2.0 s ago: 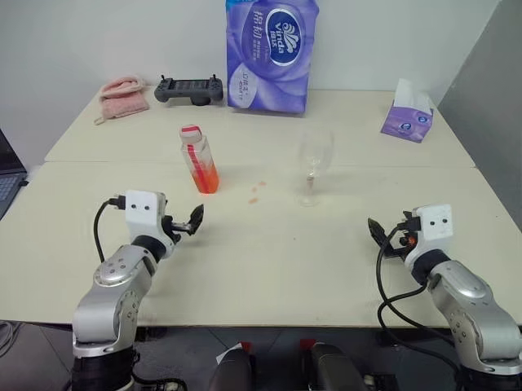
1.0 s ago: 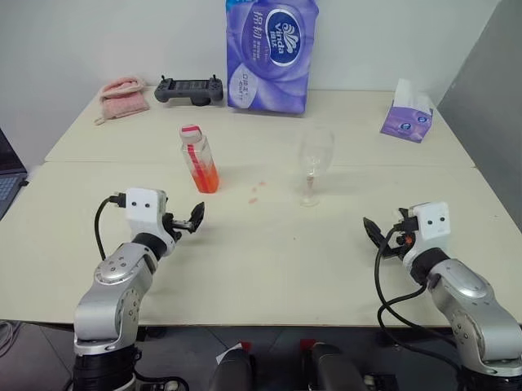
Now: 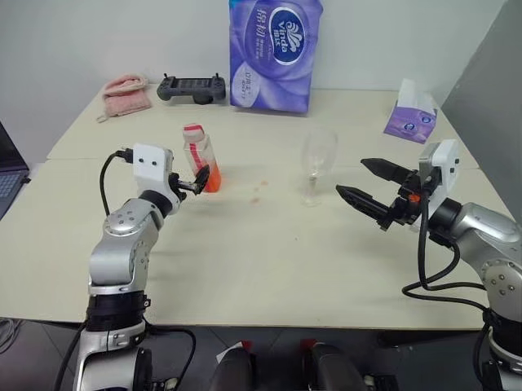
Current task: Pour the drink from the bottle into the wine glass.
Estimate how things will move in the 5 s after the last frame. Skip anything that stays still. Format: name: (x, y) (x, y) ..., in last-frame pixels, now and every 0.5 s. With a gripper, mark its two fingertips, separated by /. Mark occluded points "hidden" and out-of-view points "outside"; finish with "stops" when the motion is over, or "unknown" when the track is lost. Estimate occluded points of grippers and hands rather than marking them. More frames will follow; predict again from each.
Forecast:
clear bottle of orange drink: (201, 160) (201, 160) (201, 160) (201, 160) (213, 161) (250, 164) (273, 182) (279, 183) (281, 189) (287, 191) (288, 186)
white bottle cap with red stripe: (192, 133) (192, 133) (192, 133) (192, 133) (205, 132) (246, 130) (277, 153) (281, 153) (282, 157) (287, 158) (288, 153)
left gripper: (168, 161)/(209, 165) (176, 150)/(214, 152) (179, 146)/(217, 148) (183, 144)/(216, 146) (202, 144)/(225, 149) (249, 140)/(268, 156) (276, 162)/(291, 181) (281, 163)/(298, 181) (284, 166)/(299, 186) (290, 169)/(306, 190) (290, 164)/(307, 185)
right gripper: (335, 186)/(360, 160) (334, 185)/(360, 160) (335, 184)/(362, 160) (336, 186)/(363, 163) (326, 178)/(354, 155) (298, 151)/(329, 127) (263, 158)/(293, 133) (265, 149)/(280, 135) (269, 153)/(280, 140) (275, 162)/(284, 138) (269, 164)/(289, 131)

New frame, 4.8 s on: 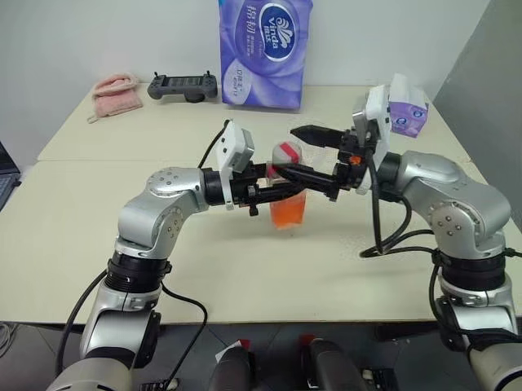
right gripper: (272, 166)/(290, 131) (265, 160)/(287, 131) (269, 161)/(278, 135) (279, 164)/(287, 136) (282, 164)/(303, 131) (274, 150)/(287, 132) (271, 152)/(282, 135) (264, 157)/(280, 134) (268, 162)/(279, 139) (292, 171)/(300, 140) (291, 172)/(305, 136)

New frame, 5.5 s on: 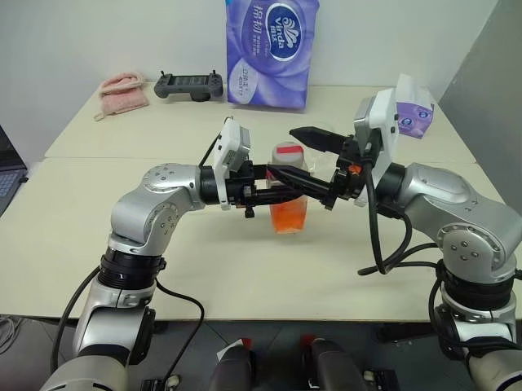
right gripper: (267, 166)/(289, 132) (270, 161)/(284, 137) (290, 169)/(294, 135) (282, 169)/(298, 130) (276, 162)/(299, 124) (290, 165)/(311, 127) (273, 167)/(290, 132) (274, 167)/(282, 139) (300, 169)/(302, 139) (290, 169)/(303, 134) (278, 164)/(299, 130)

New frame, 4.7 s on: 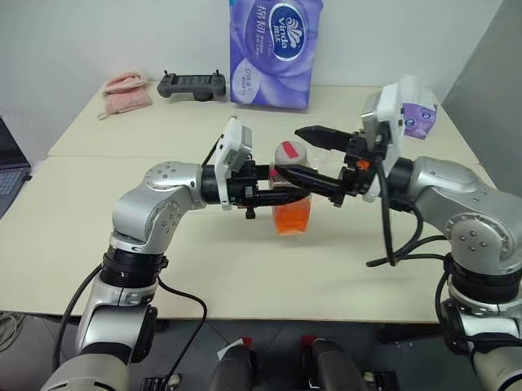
clear bottle of orange drink: (291, 191) (292, 190) (292, 190) (293, 190) (293, 190) (292, 190) (291, 190) (288, 190) (266, 166) (214, 131) (183, 140)
white bottle cap with red stripe: (291, 155) (292, 153) (292, 153) (293, 153) (293, 152) (315, 148) (353, 178) (364, 230) stops
left gripper: (295, 169)/(312, 192) (296, 169)/(312, 191) (296, 169)/(312, 191) (297, 169)/(313, 191) (297, 169)/(313, 191) (296, 169)/(313, 191) (294, 170)/(310, 192) (292, 169)/(308, 191) (265, 146)/(285, 161) (202, 115)/(228, 118) (166, 126)/(194, 125)
right gripper: (274, 167)/(294, 132) (281, 162)/(302, 128) (275, 169)/(294, 133) (277, 165)/(296, 130) (273, 157)/(286, 134) (294, 149)/(307, 133) (336, 175)/(351, 166) (349, 215)/(373, 206) (339, 182)/(367, 158) (308, 154)/(331, 120) (298, 158)/(320, 124)

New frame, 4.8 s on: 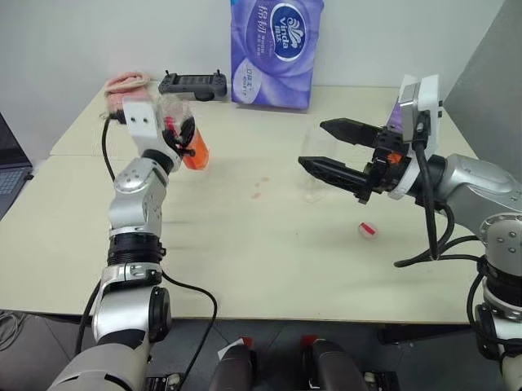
clear bottle of orange drink: (184, 133) (182, 150) (182, 156) (186, 156) (178, 158) (175, 158) stops
clear wine glass: (314, 163) (314, 163) (314, 163) (319, 164) (313, 163) (312, 163) (312, 163) (293, 165) (263, 166) stops
left gripper: (166, 117)/(193, 116) (166, 139)/(195, 138) (161, 166)/(196, 168) (194, 187)/(223, 203) (216, 195)/(238, 219) (214, 195)/(236, 220) (210, 196)/(232, 221) (197, 210)/(222, 235) (168, 227)/(199, 248) (169, 220)/(201, 242) (168, 213)/(200, 232)
right gripper: (298, 159)/(320, 124) (298, 157)/(321, 123) (298, 159)/(322, 126) (315, 198)/(341, 176) (308, 196)/(337, 185) (294, 187)/(325, 178) (297, 178)/(314, 173) (285, 179)/(294, 175) (258, 182)/(268, 178) (257, 182)/(269, 178) (274, 198)/(291, 184)

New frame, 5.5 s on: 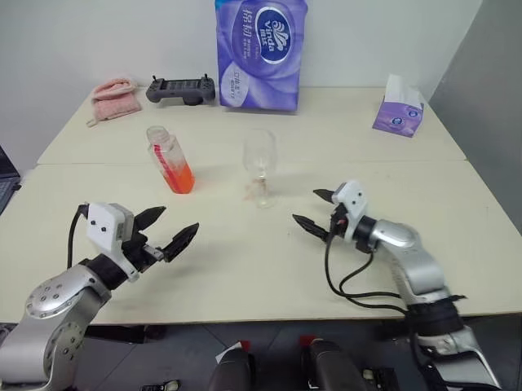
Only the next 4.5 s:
clear bottle of orange drink: (170, 160) (173, 159) (175, 159) (175, 159) (178, 155) (190, 137) (203, 118) (219, 104) (220, 108) (221, 108)
left gripper: (166, 207)/(199, 222) (153, 185)/(188, 195) (146, 167)/(183, 173) (151, 158)/(187, 163) (162, 152)/(197, 156) (175, 135)/(205, 142) (188, 117)/(214, 127) (209, 97)/(228, 115) (212, 93)/(220, 118) (216, 91)/(217, 119)
right gripper: (292, 214)/(312, 191) (292, 201)/(311, 167) (295, 192)/(314, 157) (298, 188)/(321, 156) (302, 185)/(327, 154) (302, 171)/(329, 141) (302, 157)/(332, 127) (294, 167)/(322, 135) stops

